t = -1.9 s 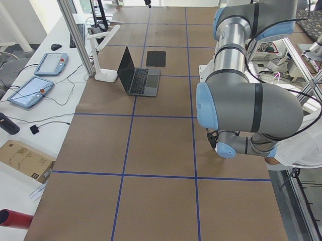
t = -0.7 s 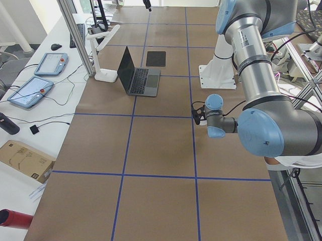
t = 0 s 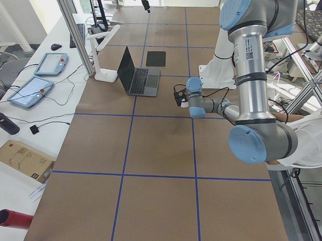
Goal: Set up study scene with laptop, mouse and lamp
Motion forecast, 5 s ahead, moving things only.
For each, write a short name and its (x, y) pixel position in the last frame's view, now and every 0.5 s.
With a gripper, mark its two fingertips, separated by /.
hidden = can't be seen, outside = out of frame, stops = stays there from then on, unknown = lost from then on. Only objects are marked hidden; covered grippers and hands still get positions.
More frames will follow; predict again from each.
white computer mouse: (187, 104) (178, 88) (169, 72) (163, 60) (159, 55) (158, 54) (157, 54) (157, 55) stops
robot's left gripper: (190, 106)/(188, 98) (179, 88)/(177, 81) (171, 76)/(169, 69) (164, 65)/(164, 59) (160, 55)/(159, 50) (157, 55)/(157, 51) (157, 57)/(158, 52) (158, 58)/(158, 54) (158, 59)/(158, 54) (158, 59)/(158, 54) (158, 57)/(158, 50)

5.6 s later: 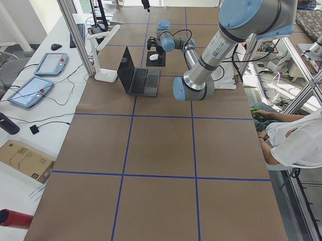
robot's left gripper: (159, 66)/(160, 58) (152, 89)/(156, 80) (145, 125)/(151, 113) (143, 151)/(149, 137) (146, 156)/(152, 141) (146, 157)/(152, 141) (146, 159)/(151, 143) (147, 162)/(151, 146) (146, 166)/(151, 149) (146, 165)/(151, 149) (148, 163)/(153, 146)
robot's right gripper: (149, 12)/(146, 10) (150, 12)/(147, 9) (150, 11)/(148, 7) (152, 9)/(149, 6) (154, 8)/(151, 4) (157, 6)/(154, 3) (157, 6)/(156, 3) (159, 7)/(159, 4) stops

